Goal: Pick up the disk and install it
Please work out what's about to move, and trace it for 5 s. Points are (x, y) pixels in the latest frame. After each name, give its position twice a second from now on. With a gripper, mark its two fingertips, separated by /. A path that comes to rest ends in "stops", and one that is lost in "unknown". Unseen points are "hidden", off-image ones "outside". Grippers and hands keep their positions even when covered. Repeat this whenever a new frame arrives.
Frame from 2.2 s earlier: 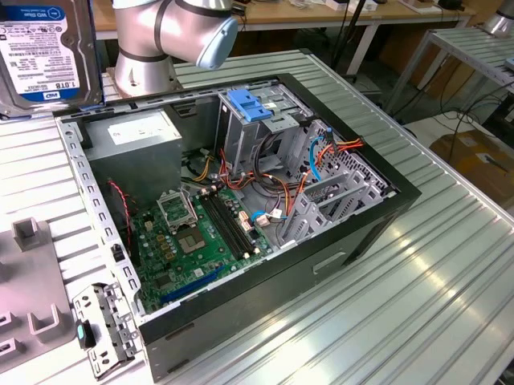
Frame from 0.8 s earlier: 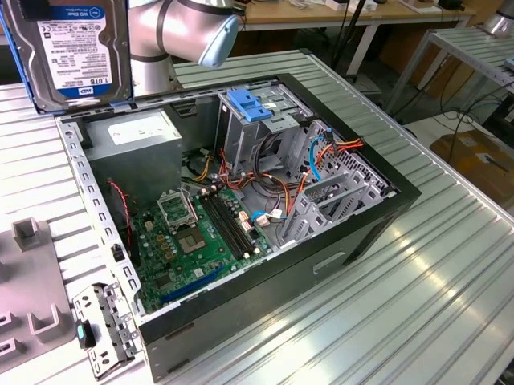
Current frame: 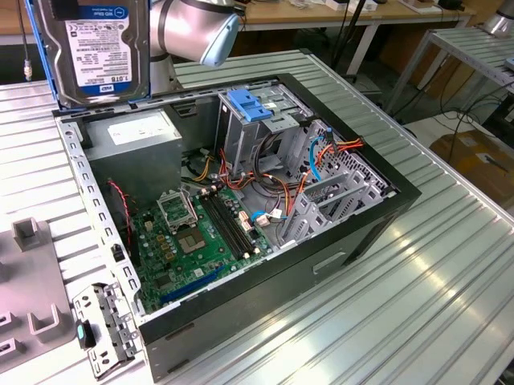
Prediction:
hard disk in blue caddy: (91, 35) (103, 35) (118, 35) (131, 34) (143, 35) (149, 35) (155, 36) (158, 38) (162, 42) (167, 48) (173, 55)
gripper: (61, 7)/(67, 21) (76, 6)/(83, 20) (92, 5)/(99, 19) (107, 6)/(115, 19) (118, 7)/(126, 20) (126, 8)/(134, 21) (131, 8)/(140, 21) (132, 8)/(140, 21) (136, 14)/(145, 27) (141, 21)/(151, 34) (145, 26)/(155, 40)

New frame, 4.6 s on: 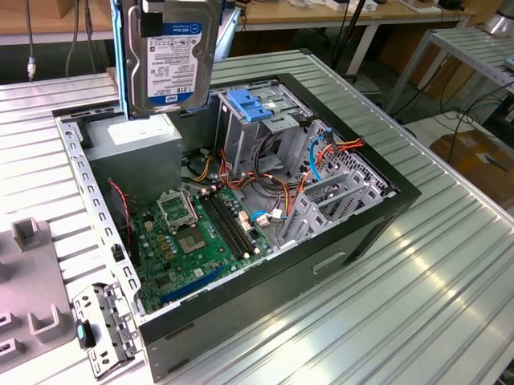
hard disk in blue caddy: (168, 50) (174, 56) (178, 61) (183, 67) (191, 72) (206, 74) (221, 76) (236, 78) (252, 80) (264, 80) (272, 85)
gripper: (142, 21)/(151, 35) (147, 27)/(156, 42) (151, 33)/(161, 48) (155, 38)/(165, 53) (160, 44)/(171, 60) (168, 54)/(180, 70) (181, 59)/(192, 76) (204, 58)/(216, 74) (232, 56)/(245, 71) (247, 55)/(260, 70) (253, 60)/(266, 74)

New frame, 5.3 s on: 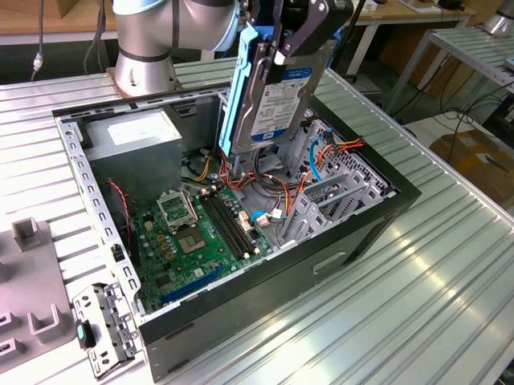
hard disk in blue caddy: (276, 89) (285, 99) (292, 106) (300, 109) (316, 107) (325, 110) (331, 115) (337, 120) (345, 124) (352, 128) (357, 132)
gripper: (258, 65)/(272, 80) (268, 74)/(282, 90) (278, 84)/(293, 101) (288, 85)/(303, 101) (306, 83)/(321, 99) (314, 85)/(329, 100) (319, 89)/(334, 104) (326, 97)/(341, 112) (338, 103)/(353, 118) (346, 106)/(361, 120) (350, 111)/(365, 125)

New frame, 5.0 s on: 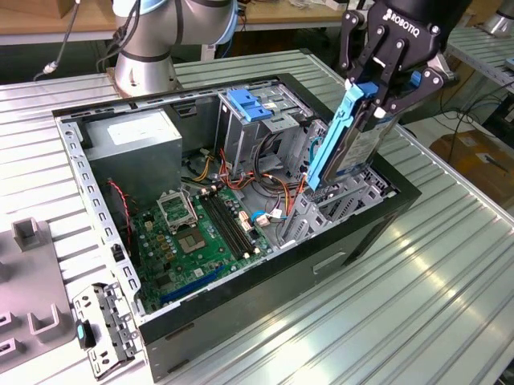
hard disk in blue caddy: (357, 132) (357, 135) (356, 138) (356, 140) (354, 142) (353, 145) (352, 147) (351, 148) (350, 149) stops
gripper: (350, 111)/(365, 125) (353, 115)/(367, 129) (351, 118)/(366, 132) (350, 121)/(364, 135) (348, 124)/(363, 137) (347, 126)/(361, 140) (346, 128)/(360, 142) (346, 130)/(360, 144) (345, 132)/(358, 146) (343, 135)/(357, 148) (343, 136)/(356, 150)

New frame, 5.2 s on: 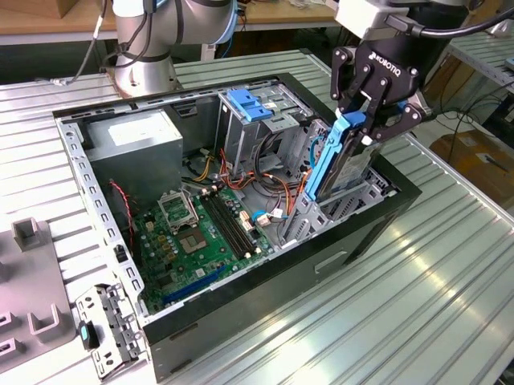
hard disk in blue caddy: (349, 152) (351, 150) (351, 149) (344, 164) (326, 200) (323, 207) stops
gripper: (343, 135)/(357, 149) (346, 131)/(360, 145) (346, 131)/(360, 145) (346, 131)/(361, 145) (341, 132)/(361, 152) (340, 140)/(355, 157) (342, 153)/(345, 157) (340, 161)/(340, 161) (337, 166)/(337, 167) stops

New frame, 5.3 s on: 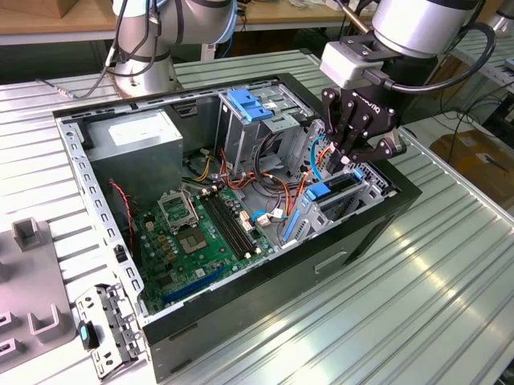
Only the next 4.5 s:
gripper: (338, 166)/(338, 167) (347, 163)/(347, 163) (359, 160)/(359, 160) (362, 157)/(362, 157) (365, 153)/(366, 153) (367, 145)/(367, 145) (362, 136)/(363, 137) stops

